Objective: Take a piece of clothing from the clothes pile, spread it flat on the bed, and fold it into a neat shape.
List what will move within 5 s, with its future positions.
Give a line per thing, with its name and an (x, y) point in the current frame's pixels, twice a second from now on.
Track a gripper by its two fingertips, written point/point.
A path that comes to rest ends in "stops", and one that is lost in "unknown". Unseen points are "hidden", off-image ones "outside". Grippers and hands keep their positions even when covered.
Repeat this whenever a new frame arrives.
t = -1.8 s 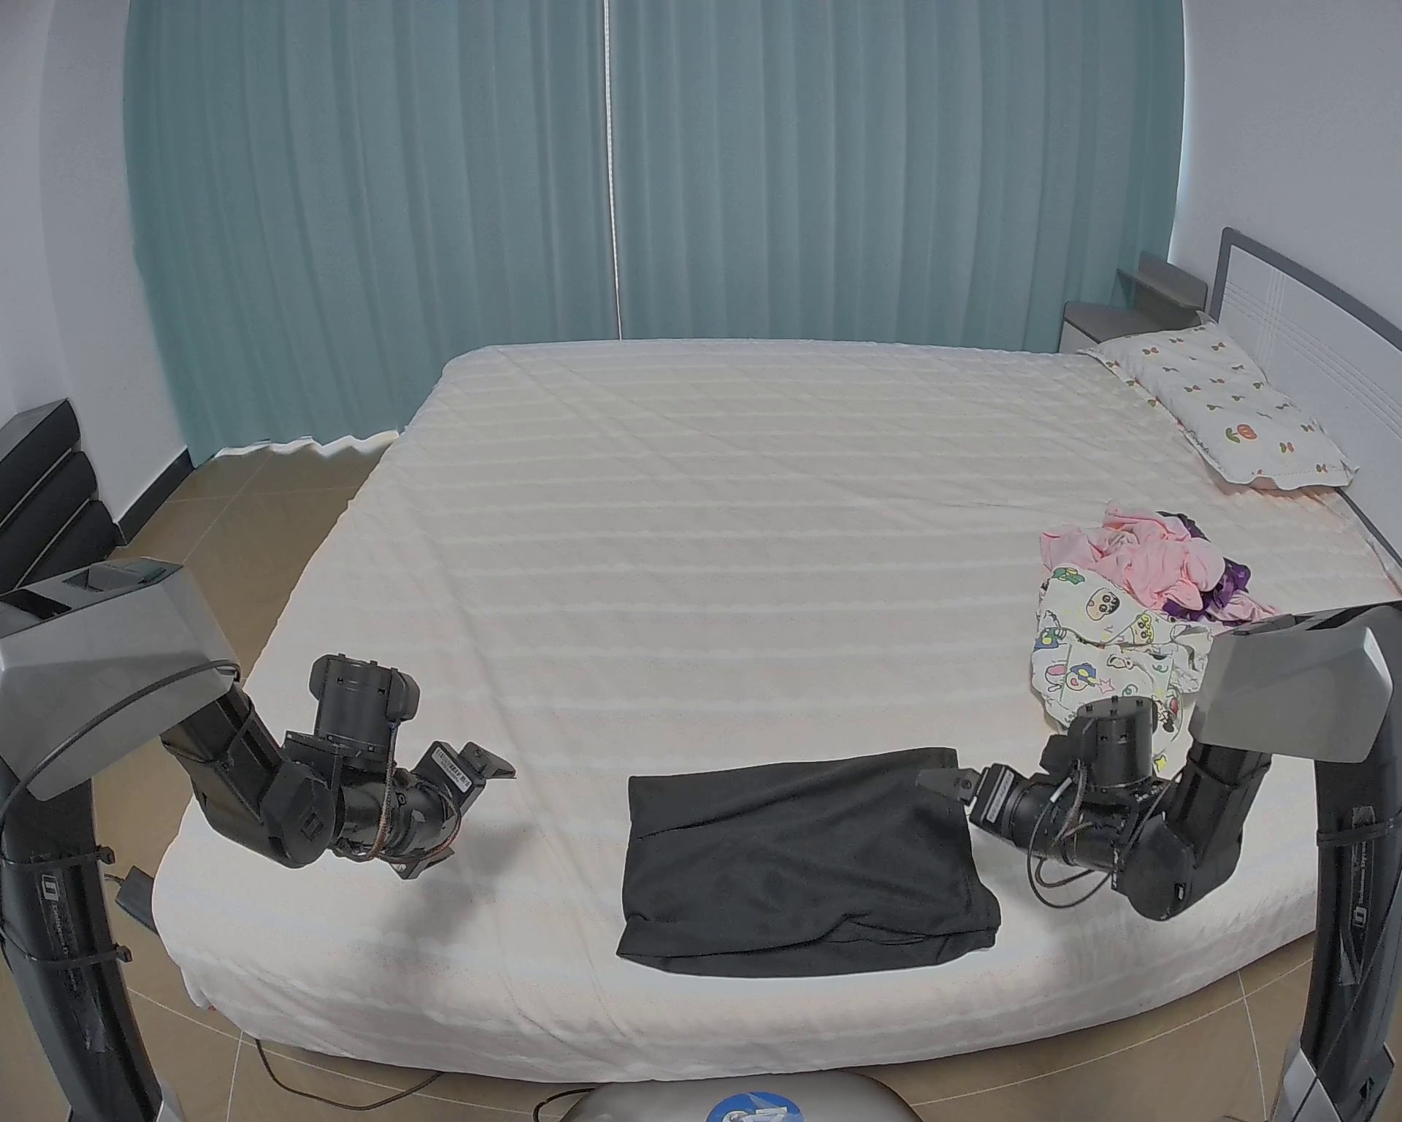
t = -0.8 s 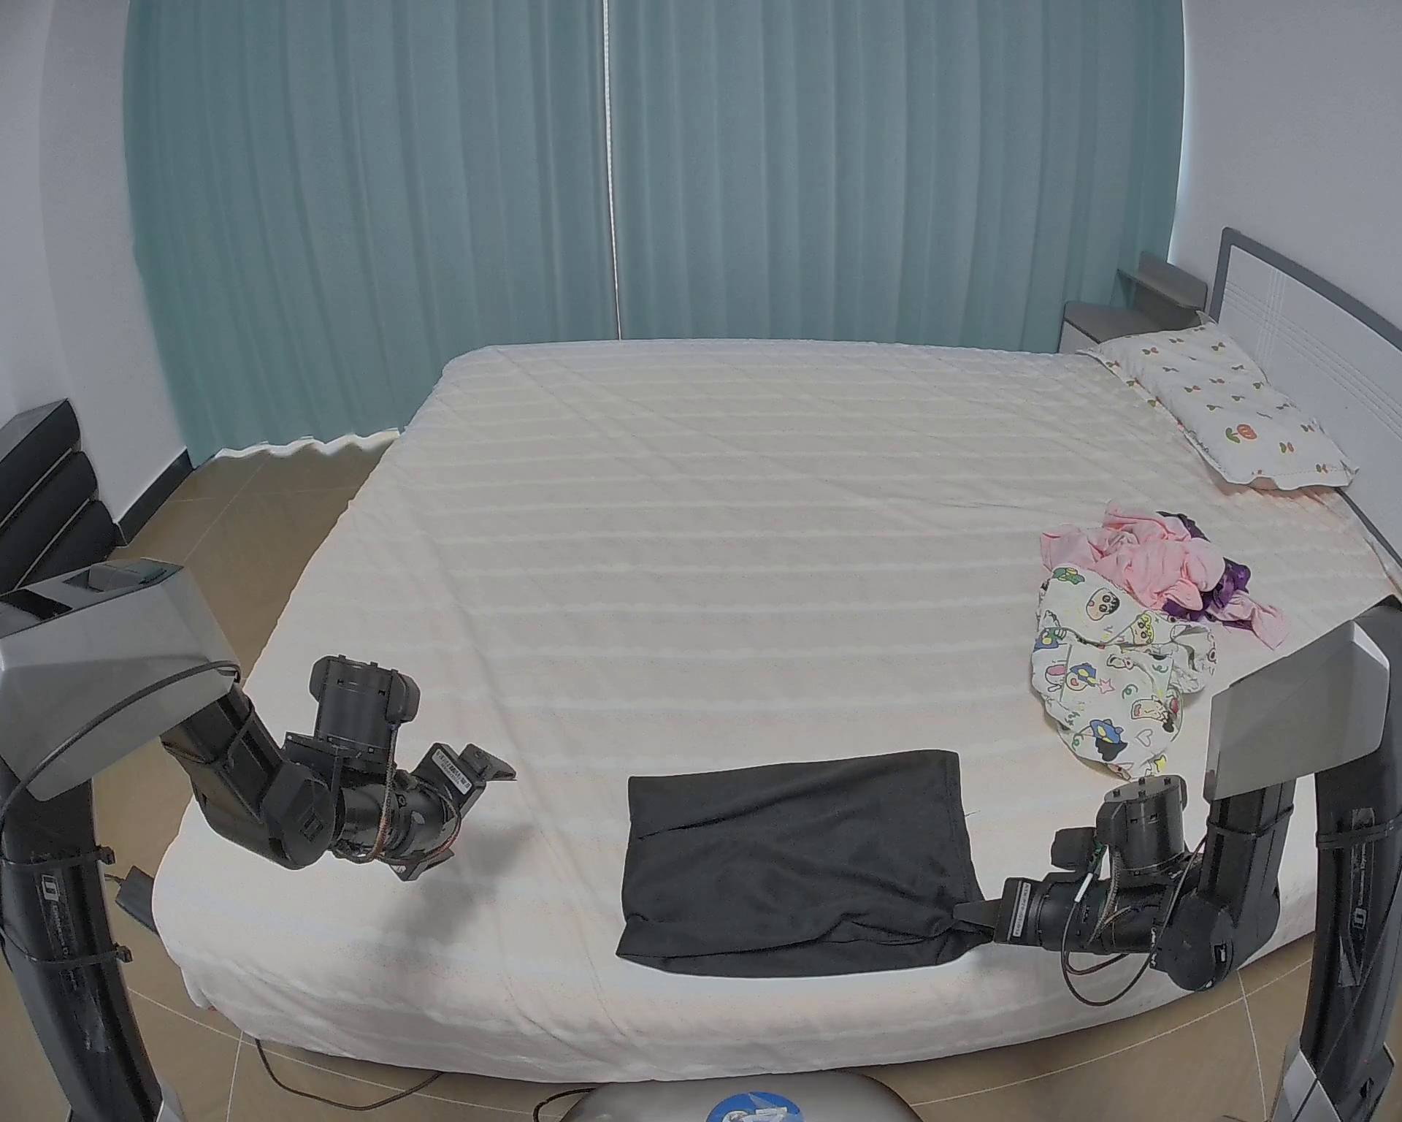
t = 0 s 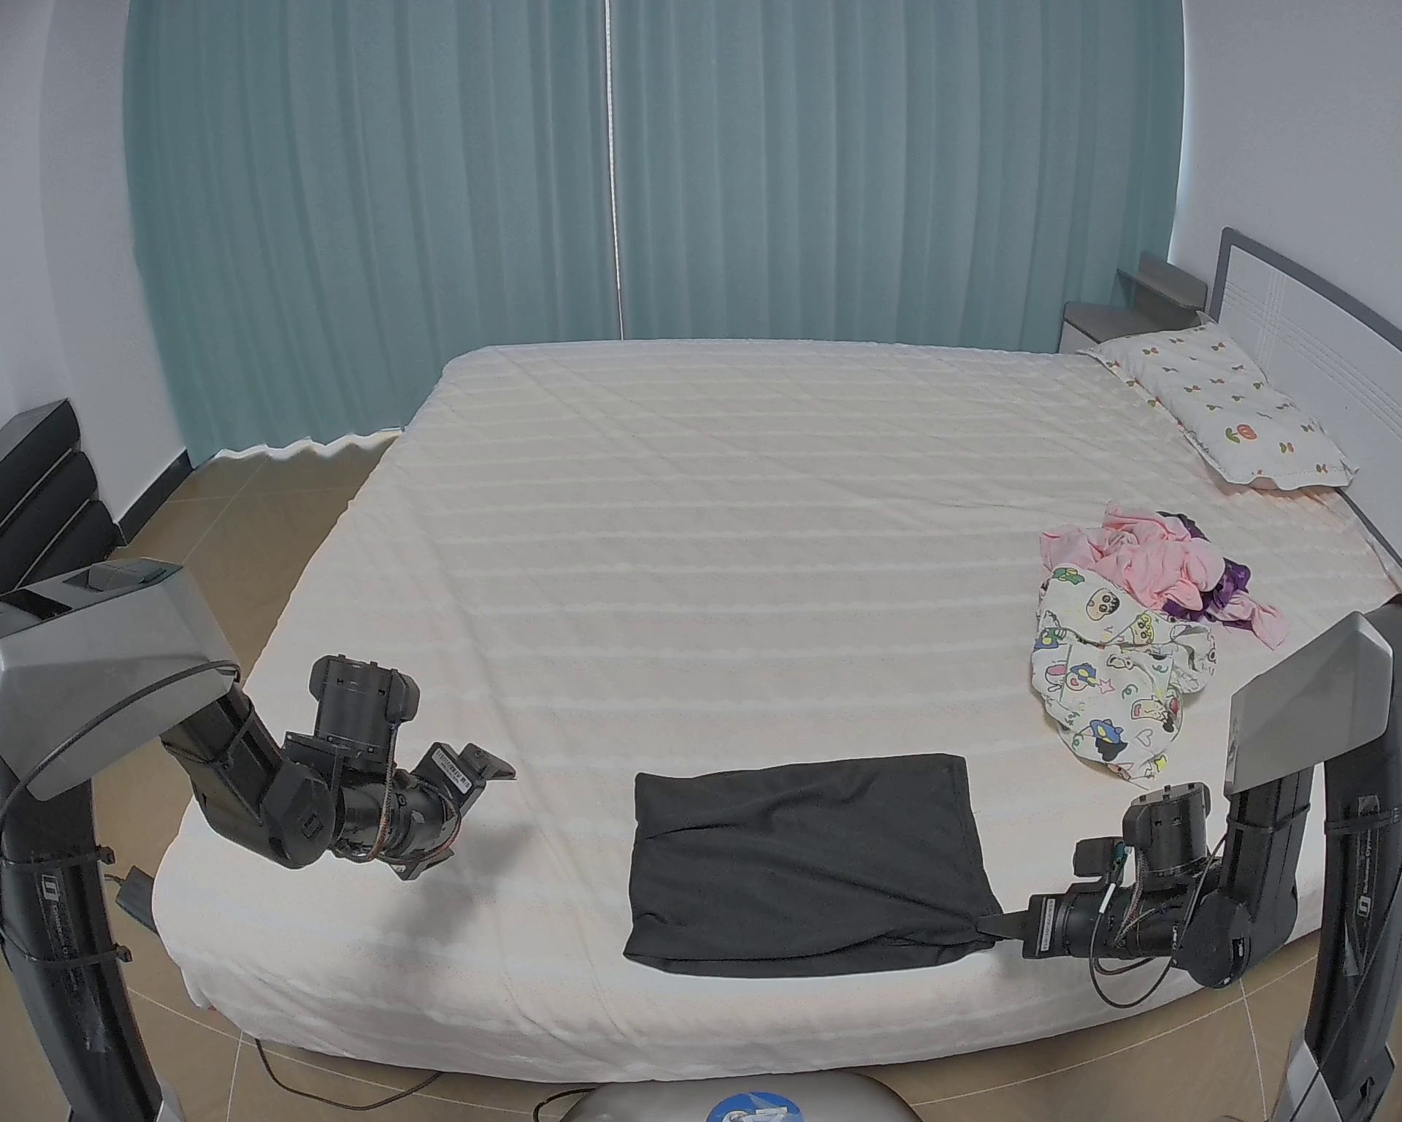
robot's right gripper: (981, 913)/(1009, 913) (961, 840)/(1016, 860) (937, 750)/(988, 781) (942, 753)/(946, 755) (955, 740)/(958, 742) (961, 734)/(967, 739) (943, 738)/(995, 772) (915, 820)/(972, 838) (887, 837)/(942, 845) (912, 835)/(918, 837) (937, 830)/(942, 831)

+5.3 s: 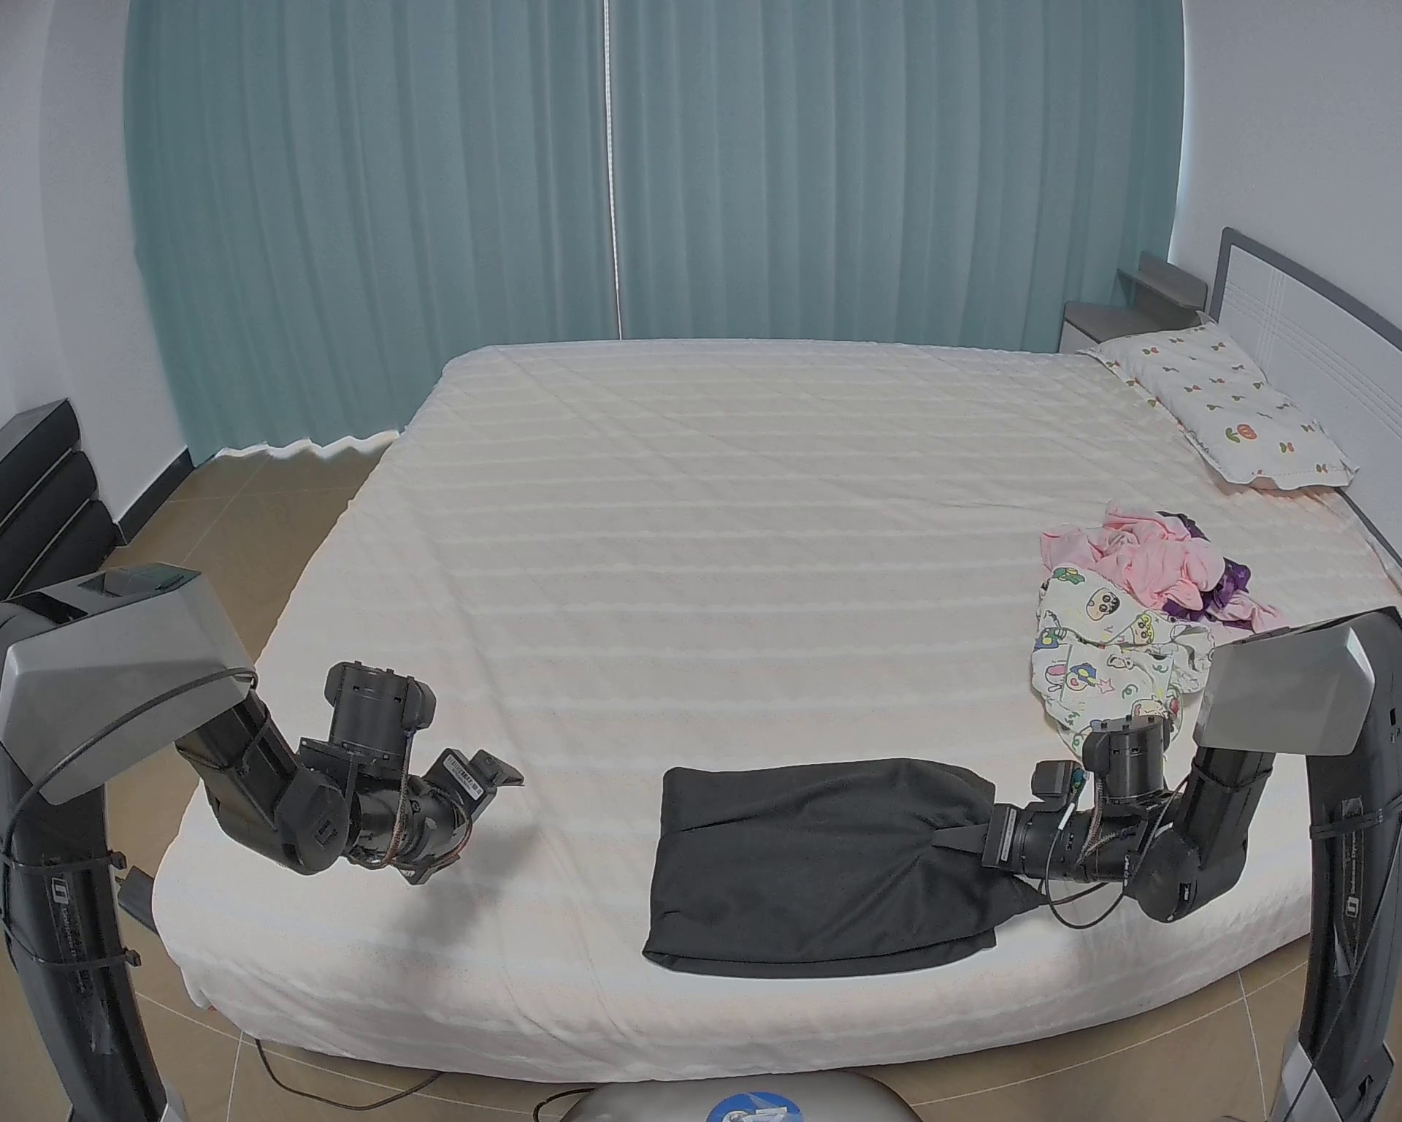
robot's right gripper: (938, 830)/(943, 832) (943, 832)/(948, 833) (942, 831)/(947, 833) (941, 831)/(946, 833) (941, 833)/(946, 834) (941, 831)/(946, 833) (942, 833)/(947, 835) (933, 821)/(984, 838) (951, 767)/(1004, 792) (956, 788)/(960, 790) (973, 761)/(976, 763)

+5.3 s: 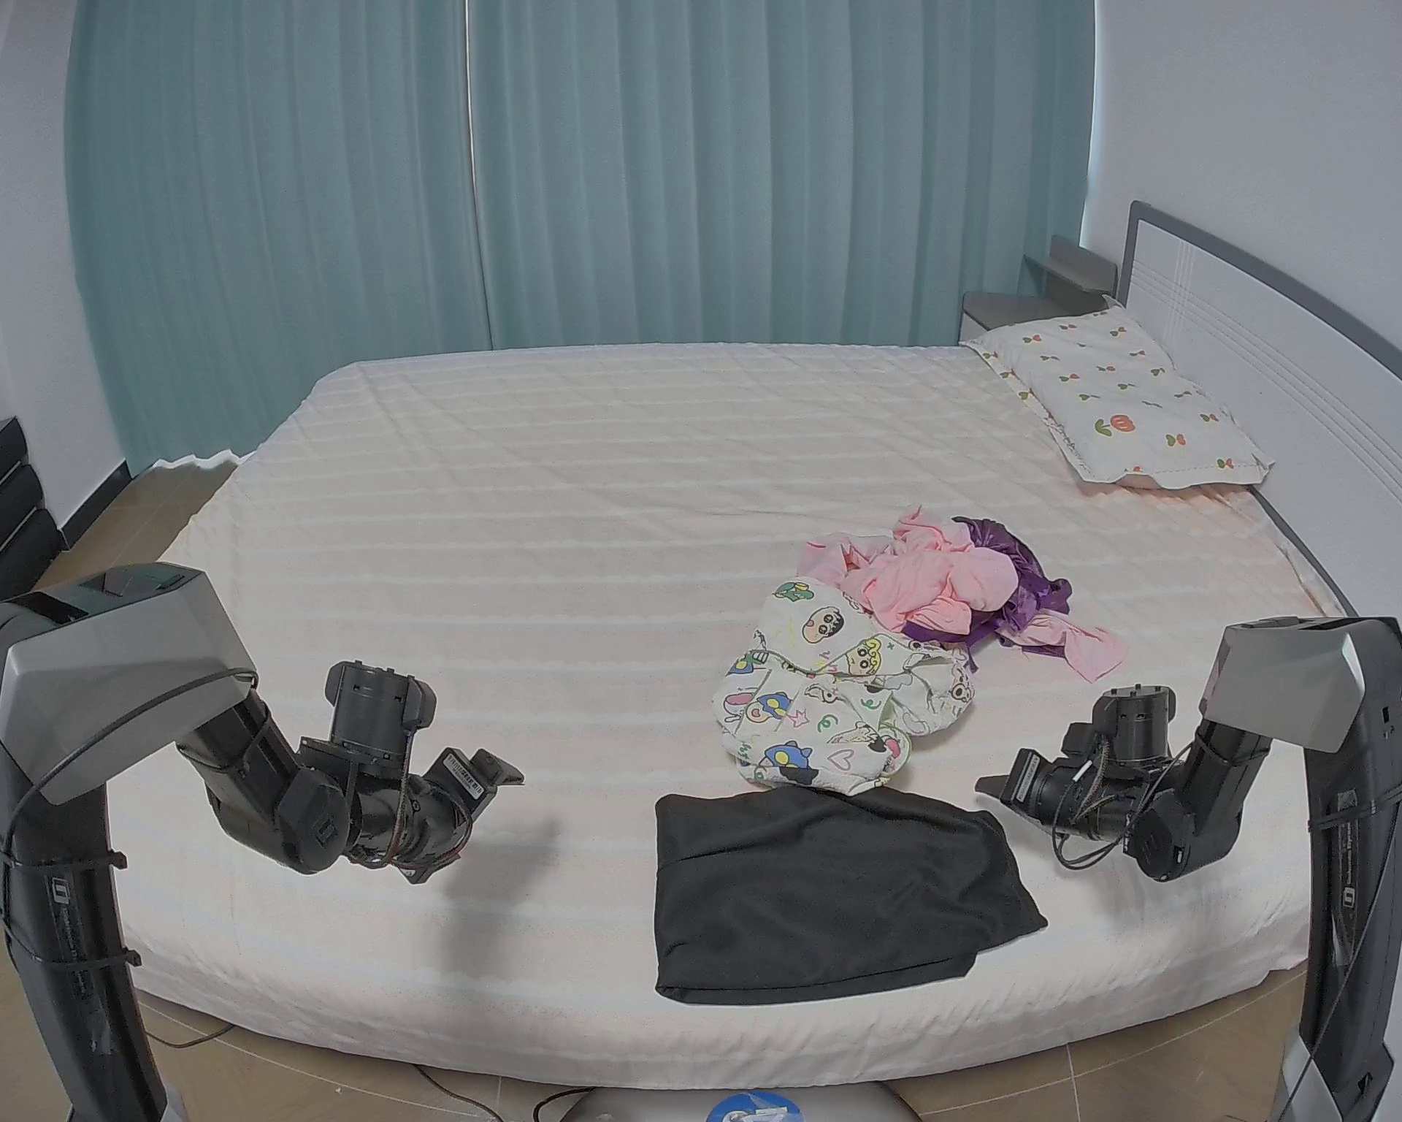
black folded garment: (835, 894) (835, 894) (835, 894) (835, 884) (836, 870) (837, 857) (833, 844) stops
robot's left gripper: (459, 852)/(520, 778) (479, 839)/(542, 765) (519, 851)/(584, 774) (518, 857)/(583, 781) (518, 858)/(584, 783) (518, 859)/(585, 784) (519, 861)/(586, 787) (520, 861)/(587, 787) (520, 861)/(586, 787) (520, 870)/(585, 795) (464, 799)/(533, 724)
robot's right gripper: (981, 778)/(988, 782) (968, 775)/(1021, 813) (973, 802)/(977, 805) (1002, 781)/(1005, 783) (998, 760)/(1037, 789) (983, 840)/(1036, 855) (1000, 862)/(1004, 863) (1019, 861)/(1022, 861) (1016, 861)/(1039, 864) (1011, 759)/(1066, 784) (1081, 624)/(1139, 666)

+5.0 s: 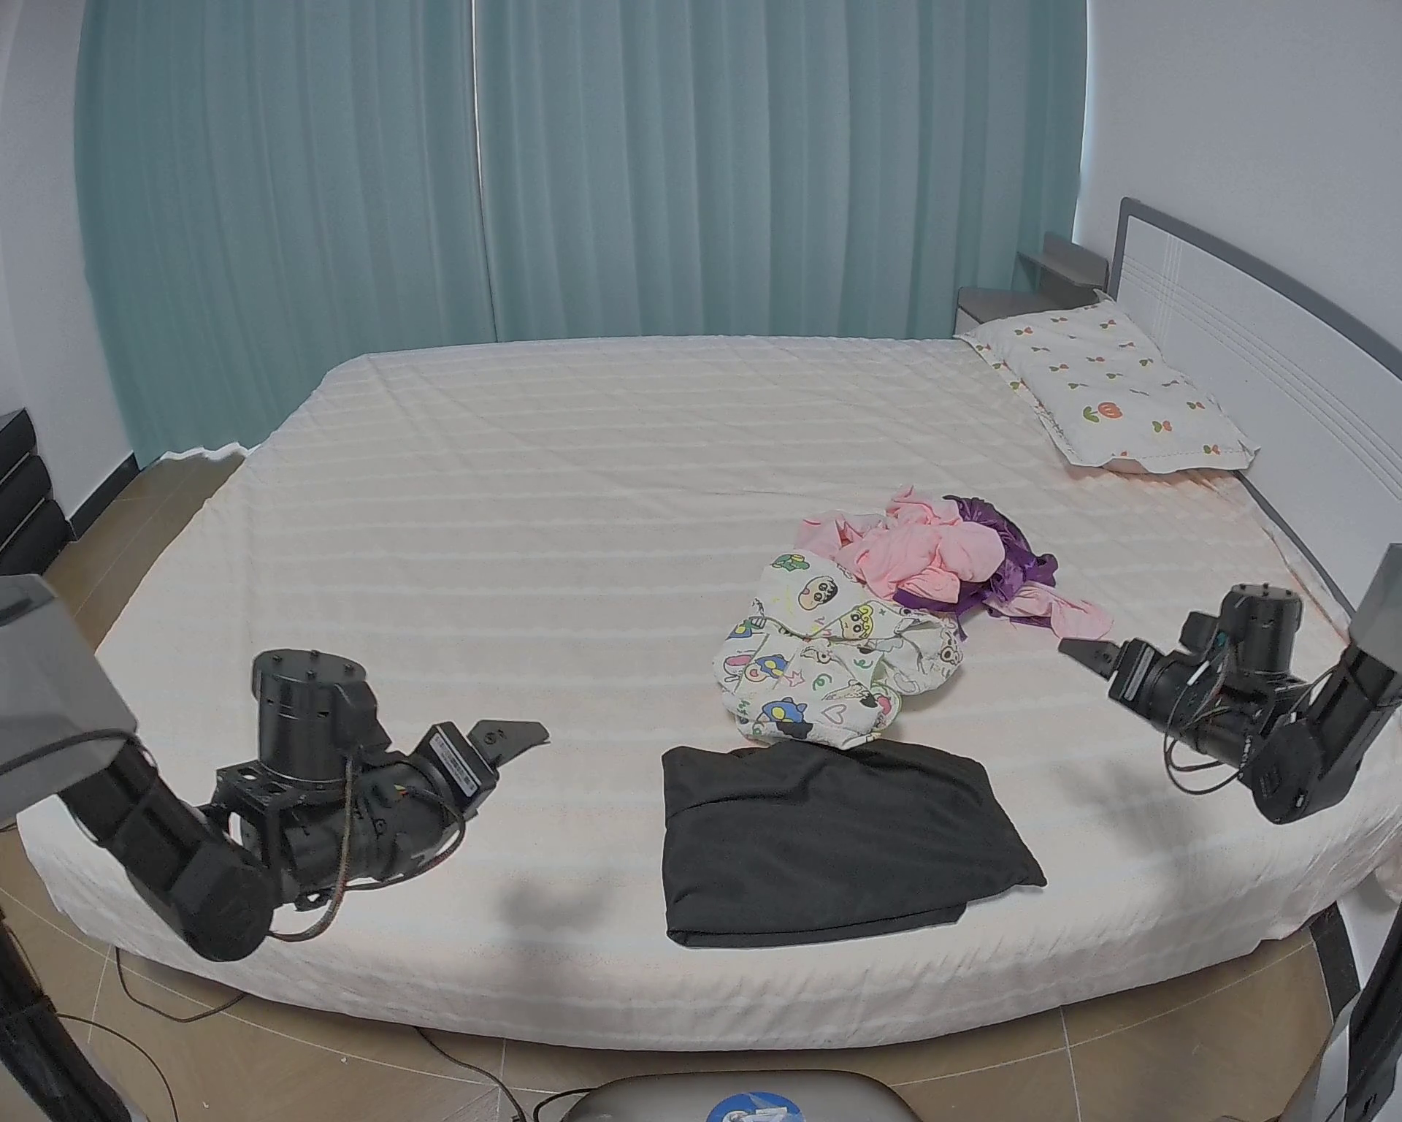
robot's left gripper: (464, 799)/(533, 724) (279, 707)/(358, 641) (77, 716)/(156, 667) outside/(15, 778) outside/(26, 890) (10, 914)/(103, 940) (72, 936)/(175, 996) stops
robot's right gripper: (1081, 624)/(1139, 666) (1228, 557)/(1285, 599) (1305, 761)/(1360, 753) (1275, 990)/(1355, 904) (1303, 971)/(1384, 908) (1301, 974)/(1388, 901) (1281, 998)/(1361, 914) (1313, 957)/(1394, 877) (1314, 948)/(1393, 893) (1324, 938)/outside (1306, 956)/(1383, 903)

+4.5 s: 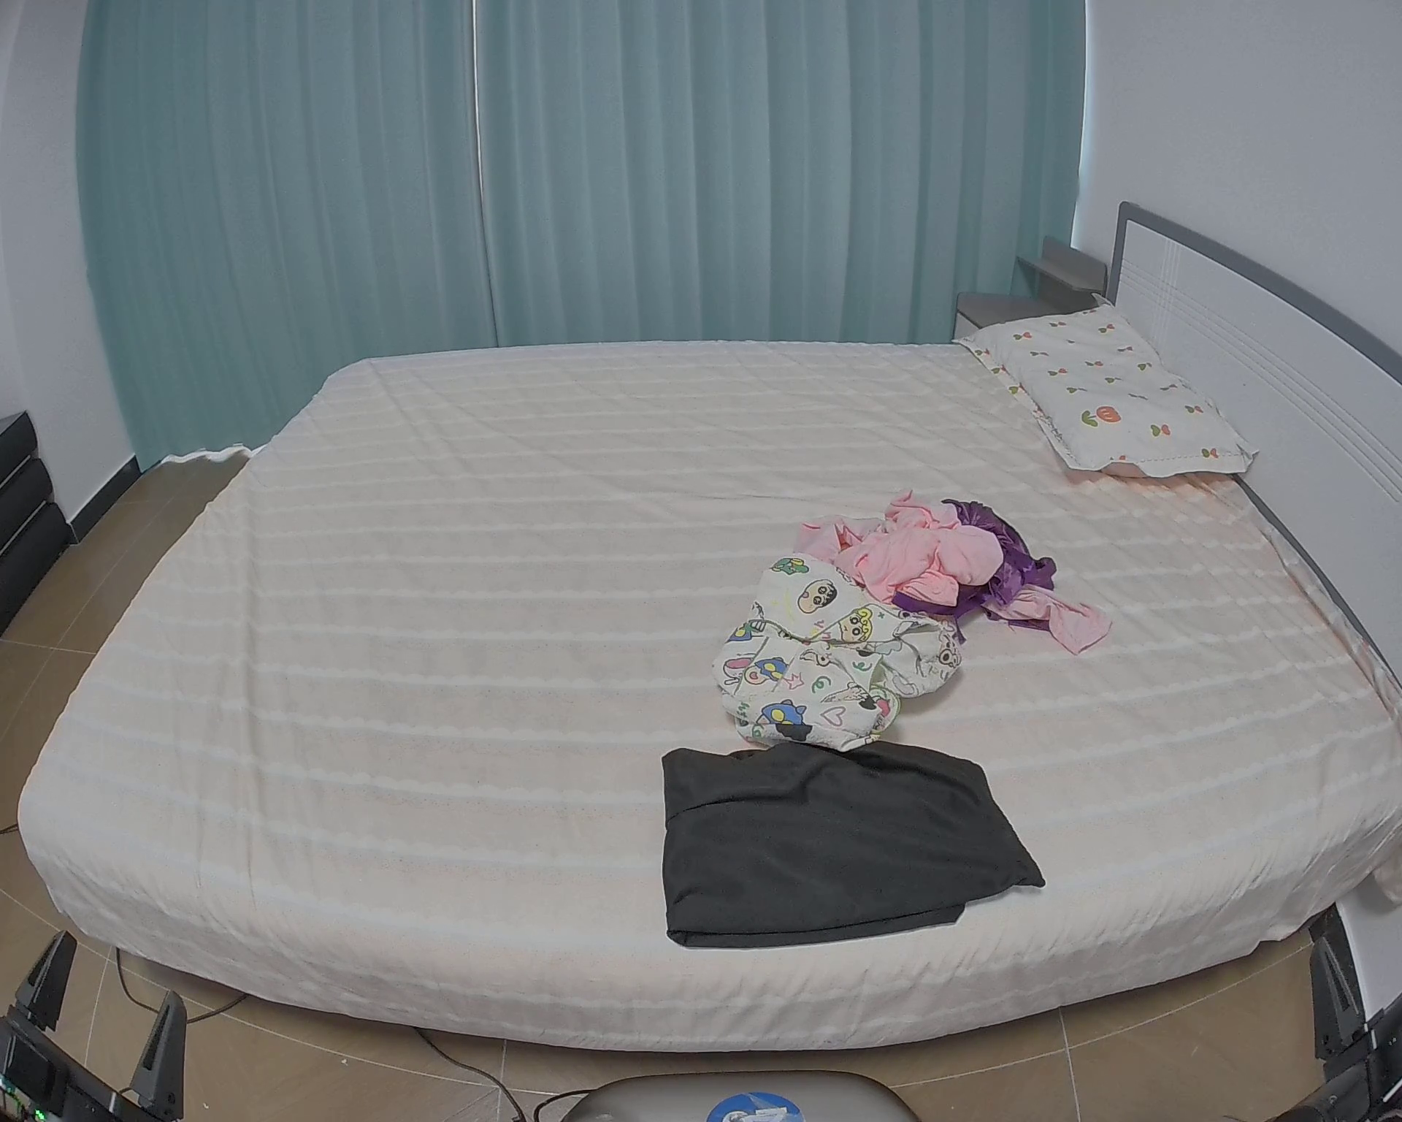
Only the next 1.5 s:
robot's right gripper: (1324, 938)/outside (1306, 956)/(1383, 903) stops

